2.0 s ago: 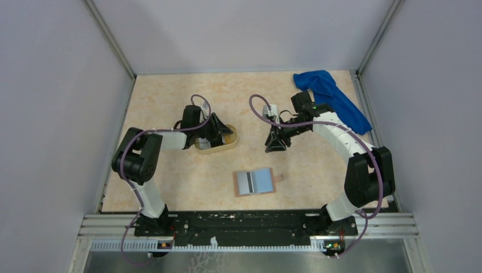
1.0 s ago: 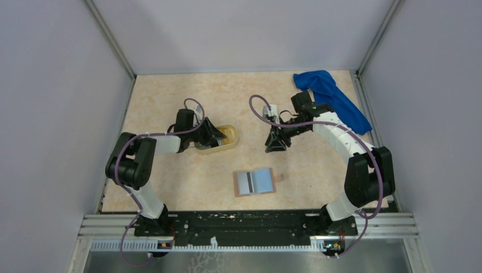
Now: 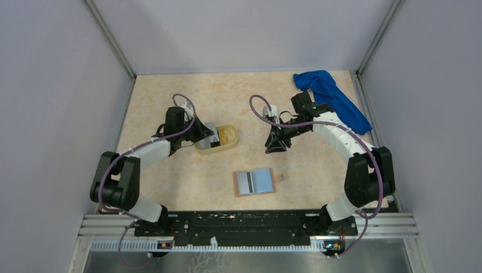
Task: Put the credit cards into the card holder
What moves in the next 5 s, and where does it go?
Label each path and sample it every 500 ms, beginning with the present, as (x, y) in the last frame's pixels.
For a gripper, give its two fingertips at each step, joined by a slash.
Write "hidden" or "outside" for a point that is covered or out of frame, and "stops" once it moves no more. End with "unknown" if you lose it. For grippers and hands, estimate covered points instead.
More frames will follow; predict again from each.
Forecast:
silver credit card: (209, 134) (210, 138) (227, 162) (234, 171) (236, 170) (237, 171) (238, 175) (238, 177) stops
robot's left gripper: (213, 132)/(213, 132) (213, 139)/(213, 139) (233, 171)/(233, 171) (240, 174)/(240, 174) (239, 168)/(239, 168) (237, 160)/(240, 170) (238, 165)/(240, 170) (236, 169)/(238, 174) (237, 174)/(237, 174) (235, 182)/(235, 182) (236, 176)/(236, 176)
robot's right gripper: (265, 152)/(265, 146) (265, 156)/(265, 150) (254, 172)/(251, 165) (248, 168)/(245, 160) (241, 176)/(240, 173) (241, 178)/(241, 177) (242, 183)/(242, 183) (243, 182)/(243, 182) (244, 182)/(243, 181) (268, 168)/(267, 153) (268, 183)/(263, 171)

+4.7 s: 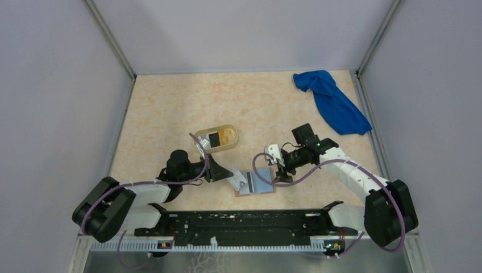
silver credit card: (237, 179) (242, 181) (247, 182) (249, 183) (250, 184) (252, 184) (253, 185) (254, 185) (256, 185) stops
robot's left gripper: (233, 174)/(233, 174) (237, 178)/(237, 178) (243, 176)/(243, 176) (244, 177)/(244, 177) (246, 179)/(246, 179) (249, 180)/(249, 180) (250, 178)/(250, 178) (250, 178)/(250, 178) (252, 178)/(252, 178) stops
robot's right gripper: (272, 181)/(268, 166) (268, 181)/(265, 171) (270, 184)/(266, 175) (270, 184)/(267, 175) (271, 185)/(267, 176) (271, 186)/(268, 177) (271, 186)/(268, 178) (271, 187)/(267, 178) (271, 187)/(267, 178) (271, 187)/(267, 178) (254, 184)/(253, 183)

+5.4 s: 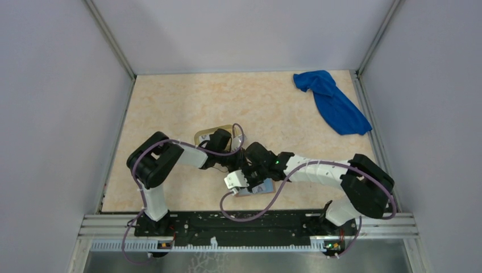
robot's left gripper: (254, 176)/(254, 176) (254, 176)/(254, 176) (254, 176)/(255, 176) (253, 176)/(255, 175) (247, 166)/(248, 167) (228, 160)/(236, 168) (226, 168)/(235, 171) (228, 177)/(233, 177) (232, 182)/(236, 182) (235, 183)/(239, 183) (236, 182)/(241, 182)
robot's right gripper: (243, 181)/(242, 181) (245, 180)/(245, 180) (251, 181)/(251, 181) (253, 181)/(253, 181) (253, 182)/(251, 178) (261, 176)/(261, 169) (265, 181)/(266, 176) (267, 182)/(269, 178) (265, 180)/(268, 176) (264, 178)/(269, 175) (263, 175)/(268, 174)

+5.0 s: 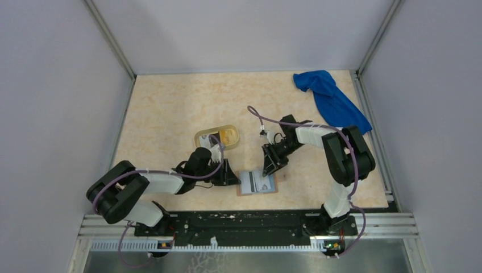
silver credit card: (263, 182) (261, 181) (260, 181) (259, 181) (258, 180) (256, 180) (255, 180) (251, 180) stops
robot's left gripper: (236, 182)/(241, 182) (235, 177)/(239, 177) (238, 172)/(242, 172) (243, 176)/(247, 176) (244, 178)/(251, 178) (246, 177)/(252, 177) (248, 178)/(252, 177) (245, 177)/(248, 176) (237, 171)/(241, 171) (217, 140)/(230, 143) (210, 134)/(221, 133)
robot's right gripper: (263, 175)/(268, 174) (263, 173)/(265, 173) (261, 174)/(263, 174) (259, 175)/(260, 175) (256, 180)/(256, 180) (254, 183)/(255, 183) (254, 183)/(254, 183) (255, 183)/(255, 183) (255, 169)/(255, 168) (246, 151)/(248, 137) (249, 154)/(251, 141)

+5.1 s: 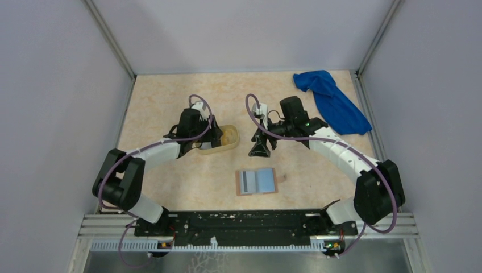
gold credit card: (224, 137) (224, 137) (227, 139) (231, 140) (231, 140) (231, 140) (233, 141) (234, 142) (234, 142) (233, 141) (230, 139)
grey card with black stripe: (210, 140) (211, 141) (213, 142) (216, 142) stops
beige oval tray: (217, 139) (218, 139) (219, 140) (222, 141) (223, 141) stops
robot's left gripper: (212, 134)/(223, 133) (219, 137)/(229, 135) (224, 138)/(233, 136) (231, 136)/(236, 134) (232, 138)/(238, 136) (222, 139)/(231, 136) (228, 138)/(236, 135) (235, 136)/(240, 133) (237, 140)/(242, 137) (241, 138)/(241, 138) (233, 134)/(233, 134)

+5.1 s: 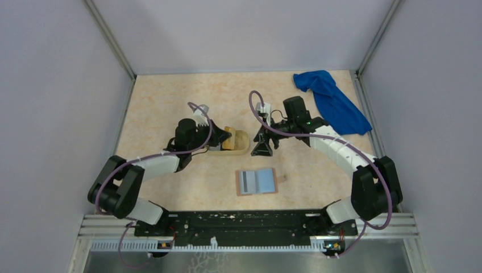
gold credit card: (229, 138) (233, 149) (238, 148) (240, 148) (240, 150) (240, 152) stops
robot's left gripper: (231, 134)/(231, 134) (237, 140)/(237, 140) (241, 138)/(241, 138) (240, 140)/(242, 141) (241, 145)/(241, 145) (243, 142)/(243, 142) (241, 144)/(243, 146) (241, 146)/(241, 146) (241, 145)/(241, 145) (238, 148)/(240, 151) (234, 150)/(235, 153)
robot's right gripper: (251, 153)/(254, 141) (243, 154)/(248, 142) (237, 148)/(243, 141) (239, 151)/(239, 150) (240, 158)/(241, 152) (238, 153)/(240, 150) (239, 157)/(239, 157) (239, 162)/(241, 153) (238, 157)/(239, 155) (240, 156)/(240, 156) (241, 160)/(241, 159)

